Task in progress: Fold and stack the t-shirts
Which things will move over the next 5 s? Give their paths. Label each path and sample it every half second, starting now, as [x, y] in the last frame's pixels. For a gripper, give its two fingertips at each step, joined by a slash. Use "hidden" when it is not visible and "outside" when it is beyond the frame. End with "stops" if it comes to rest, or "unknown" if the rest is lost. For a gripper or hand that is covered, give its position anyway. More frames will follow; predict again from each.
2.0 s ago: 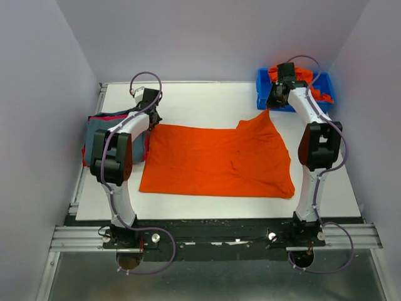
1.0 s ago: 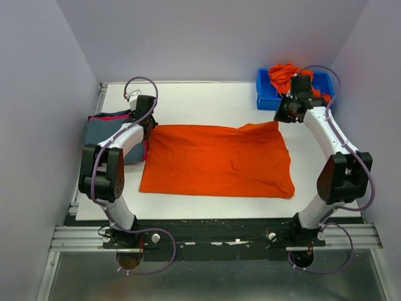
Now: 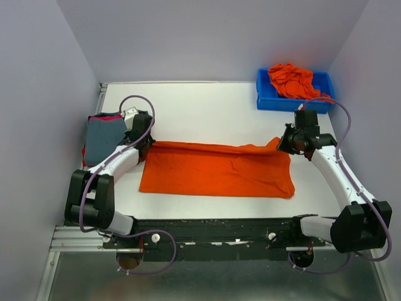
robot's left gripper: [144, 139]/[144, 139] [144, 145]/[144, 145] [143, 148]/[145, 147] [143, 148]/[154, 142] [178, 148]/[185, 146] [211, 147]/[217, 146] [225, 152]/[231, 152] [240, 152]/[245, 152] [235, 153]/[241, 155] [247, 159]/[256, 166] [251, 167]/[258, 175]
robot's right gripper: [278, 147]/[278, 147] [276, 168]/[276, 168] [268, 172]/[274, 175] [259, 158]/[266, 162] [249, 153]/[257, 156] [239, 164]/[244, 166] [234, 170]/[240, 172] [253, 165]/[259, 166] [266, 161]/[266, 161] stops

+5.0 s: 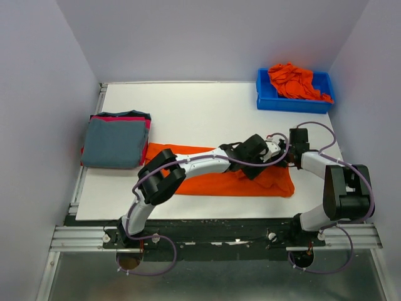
robot's left gripper: [251, 167]/[257, 176] [253, 176]/[253, 176] [242, 184]/[242, 184] [238, 174]/[243, 183] [231, 168]/[237, 170] [232, 171]/[235, 172] [231, 175]/[236, 176] [233, 176]/[237, 177] [235, 177]/[235, 177] [231, 171]/[231, 171] [225, 170]/[231, 171]
robot's right gripper: [265, 160]/[265, 160] [264, 160]/[264, 160] [264, 160]/[264, 160] [265, 156]/[265, 156] [253, 168]/[253, 168] [254, 180]/[254, 180] [254, 183]/[254, 183] [254, 185]/[254, 185] [254, 185]/[254, 185] [254, 185]/[254, 185] [257, 183]/[257, 183]

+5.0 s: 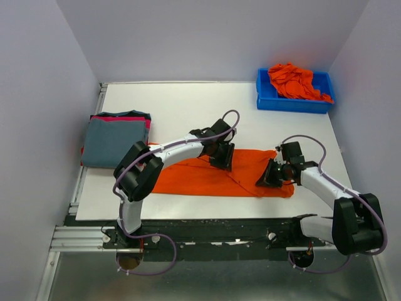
orange t-shirt: [217, 171] [217, 171] [217, 171] [217, 170] [220, 166] [224, 170] [225, 172] [226, 174] [225, 173] [222, 168] [217, 156]
robot's left gripper: [225, 170]/[231, 171] [205, 153]/[205, 153] [178, 151]/[178, 151] [178, 154]/[178, 154] [190, 164]/[190, 164] [219, 189]/[219, 189] [214, 168]/[214, 168] [223, 138]/[223, 138] [221, 143]/[221, 143] [218, 134]/[218, 134] [202, 123]/[202, 123]
robot's right gripper: [257, 184]/[257, 184] [265, 176]/[265, 176] [272, 163]/[272, 163] [271, 164]/[271, 164] [261, 143]/[261, 143] [223, 129]/[223, 129] [230, 116]/[230, 116] [253, 152]/[253, 152] [253, 154]/[253, 154] [247, 143]/[247, 143] [233, 125]/[233, 125]

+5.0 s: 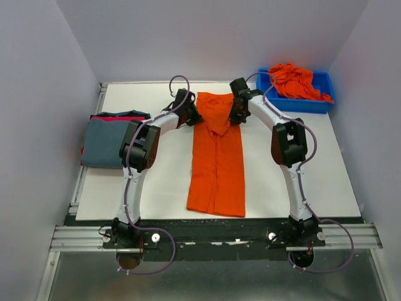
orange t-shirt: [217, 156] [216, 153] [216, 153] [216, 153] [216, 153] [216, 153] [217, 151] [218, 134] [217, 130] stops
robot's left gripper: [202, 120]/[202, 120] [200, 118]/[201, 117] [186, 125]/[193, 123] [183, 182]/[195, 180] [185, 202]/[193, 201] [186, 206]/[190, 205] [195, 197]/[195, 197] [201, 148]/[201, 148] [194, 134]/[194, 134] [196, 127]/[196, 127] [189, 129]/[201, 122]
robot's right gripper: [233, 125]/[233, 125] [234, 120]/[234, 120] [238, 141]/[241, 142] [239, 188]/[244, 188] [240, 208]/[243, 209] [241, 211]/[242, 211] [241, 199]/[241, 199] [245, 155]/[245, 155] [242, 138]/[242, 138] [243, 133]/[243, 133] [237, 131]/[249, 136]

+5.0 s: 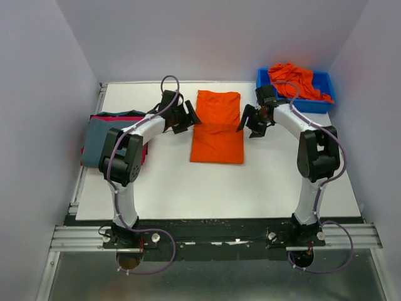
orange t-shirt: [217, 128] [217, 128] [217, 128] [217, 128] [218, 129] [224, 138] stops
robot's left gripper: [188, 129]/[201, 123] [187, 158]/[196, 154] [188, 159]/[194, 157] [189, 160]/[194, 158] [193, 160]/[193, 160] [194, 168]/[197, 167] [193, 177]/[200, 174] [198, 174]/[203, 172] [198, 174]/[202, 173] [203, 173]/[203, 173] [196, 174]/[196, 174]
robot's right gripper: [238, 131]/[250, 137] [240, 160]/[248, 163] [241, 163]/[244, 164] [242, 163]/[242, 163] [243, 162]/[243, 162] [249, 166]/[249, 166] [250, 175]/[250, 175] stops

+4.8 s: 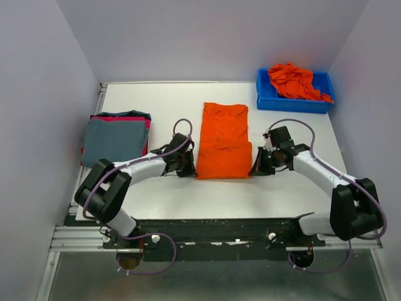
orange t-shirt: [224, 142] [223, 138] [223, 134] [224, 128] [224, 125] [224, 126] [224, 126] [223, 126] [220, 138] [216, 163] [217, 166]
robot's left gripper: [198, 175]/[198, 175] [195, 171]/[195, 171] [196, 126]/[196, 126] [199, 104]/[199, 104] [191, 110]/[202, 103] [191, 113]/[202, 107] [197, 114]/[205, 110] [201, 112]/[204, 110] [200, 120]/[200, 120] [190, 150]/[196, 146] [189, 148]/[196, 145]
robot's right gripper: [250, 174]/[250, 174] [254, 171]/[254, 171] [253, 132]/[253, 132] [251, 113]/[251, 113] [245, 106]/[254, 113] [245, 112]/[254, 118] [242, 113]/[249, 118] [241, 116]/[243, 117] [242, 126]/[242, 126] [242, 154]/[249, 158] [239, 151]/[247, 155]

